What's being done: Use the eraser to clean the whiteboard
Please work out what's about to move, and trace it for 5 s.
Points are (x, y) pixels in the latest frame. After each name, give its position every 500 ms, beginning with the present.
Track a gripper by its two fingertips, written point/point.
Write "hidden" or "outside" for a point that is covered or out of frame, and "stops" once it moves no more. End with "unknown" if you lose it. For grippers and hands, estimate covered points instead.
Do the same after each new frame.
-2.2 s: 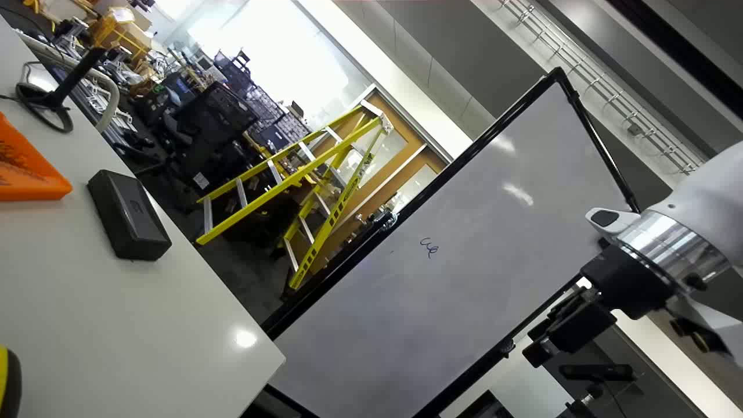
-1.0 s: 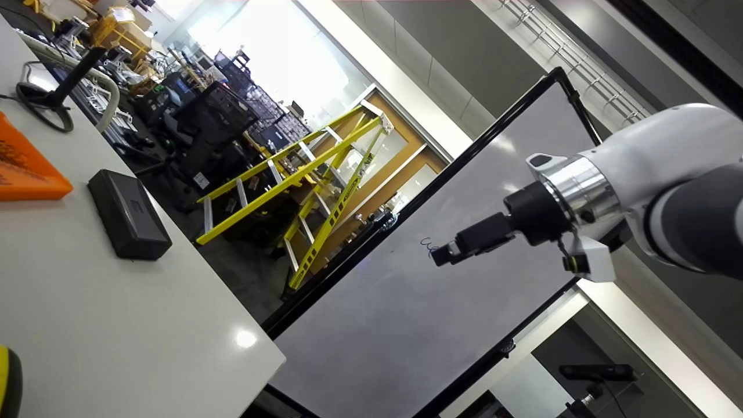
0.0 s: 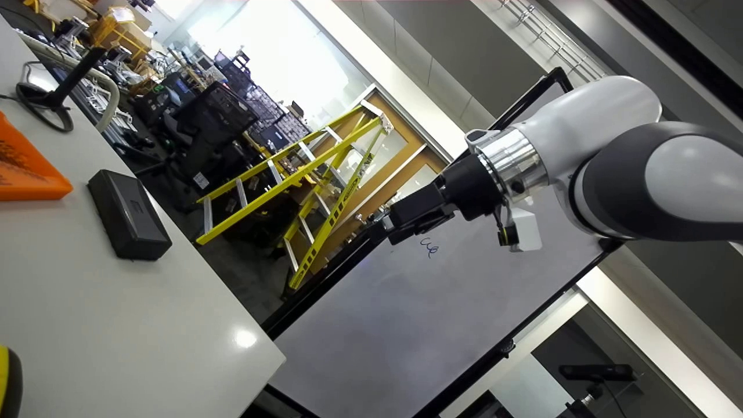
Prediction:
black whiteboard eraser: (130, 215) (130, 215) (130, 215) (130, 215) (130, 215) (130, 215) (130, 215) (133, 215) (136, 215) (159, 203) (210, 181)
gripper: (388, 238)/(370, 236) (352, 212)/(328, 206) (290, 206)/(255, 198) (231, 206)/(182, 201) (214, 200)/(162, 194) (196, 192)/(140, 182) (178, 198)/(118, 185) (171, 209)/(110, 198) (154, 215)/(118, 209) (164, 206)/(130, 201) (223, 174)/(197, 175)

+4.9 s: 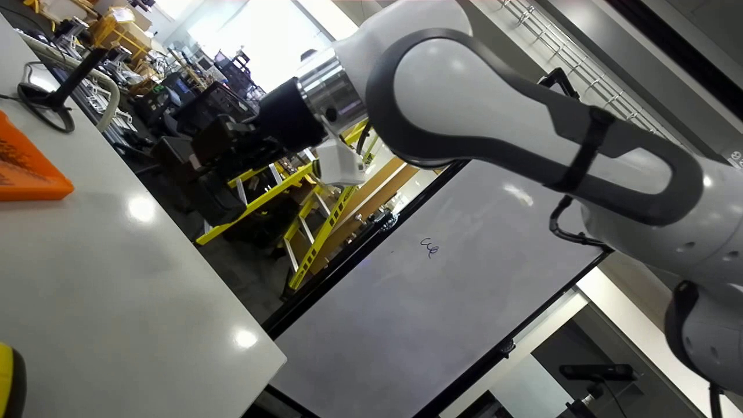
black whiteboard eraser: (197, 181) (293, 179) (354, 205) (412, 234) (423, 225) (442, 224) (454, 233) (465, 243) (475, 250) stops
gripper: (213, 177)/(185, 177) (302, 169)/(288, 181) (396, 207)/(396, 228) (415, 222)/(415, 244) (424, 210)/(424, 234) (444, 210)/(443, 232) (482, 238)/(478, 256) (486, 241)/(482, 260) (478, 242)/(473, 259) stops

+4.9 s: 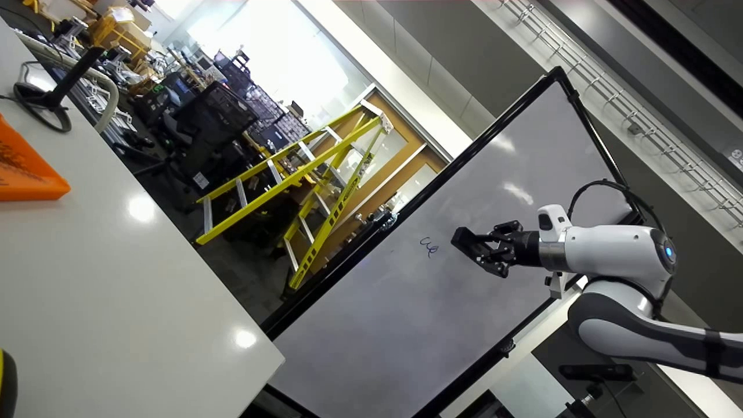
black whiteboard eraser: (472, 247) (475, 241) (472, 230) (464, 227) (455, 230) (445, 233) (442, 235) (441, 232) (441, 226) (439, 225) (435, 233)
gripper: (479, 238)/(472, 254) (480, 234)/(473, 251) (482, 220)/(473, 237) (463, 229)/(453, 245) (461, 230)/(451, 246) (450, 233)/(441, 249) (450, 231)/(441, 247) (448, 229)/(438, 245) (448, 222)/(437, 237) (447, 223)/(436, 237) (442, 229)/(431, 243)

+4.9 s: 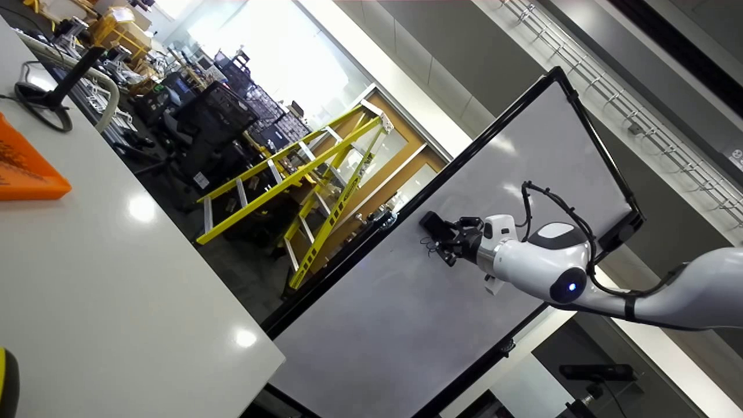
black whiteboard eraser: (438, 228) (426, 248) (415, 263) (421, 258) (439, 237) (448, 231) (448, 244) (437, 275) (431, 281) (440, 255) (446, 241)
gripper: (444, 226)/(433, 240) (433, 242)/(424, 256) (422, 263)/(413, 278) (425, 258)/(416, 273) (452, 227)/(441, 241) (461, 220)/(450, 233) (458, 240)/(447, 254) (442, 275)/(433, 290) (436, 282)/(428, 297) (446, 249)/(436, 263) (456, 234)/(445, 247)

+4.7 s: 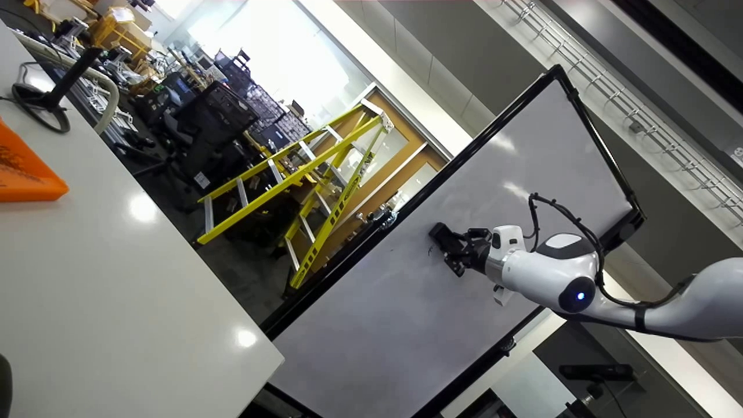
black whiteboard eraser: (446, 239) (446, 244) (442, 255) (427, 281) (413, 280) (420, 278) (433, 279) (426, 280) (408, 282) (428, 275) (438, 273)
gripper: (453, 236)/(443, 250) (455, 236)/(445, 249) (449, 251)/(439, 265) (434, 278)/(425, 293) (416, 277)/(408, 294) (415, 275)/(408, 293) (439, 272)/(430, 288) (434, 271)/(426, 288) (411, 271)/(406, 290) (441, 258)/(444, 278) (438, 262)/(444, 283)

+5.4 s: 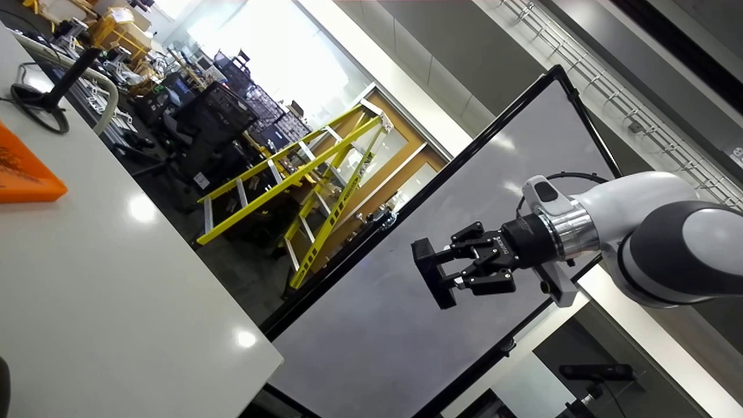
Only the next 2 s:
black whiteboard eraser: (433, 273) (384, 265) (322, 275) (282, 296) (243, 318)
gripper: (433, 261)/(439, 283) (384, 253)/(388, 278) (323, 262)/(326, 289) (266, 286)/(267, 318) (250, 279)/(251, 330)

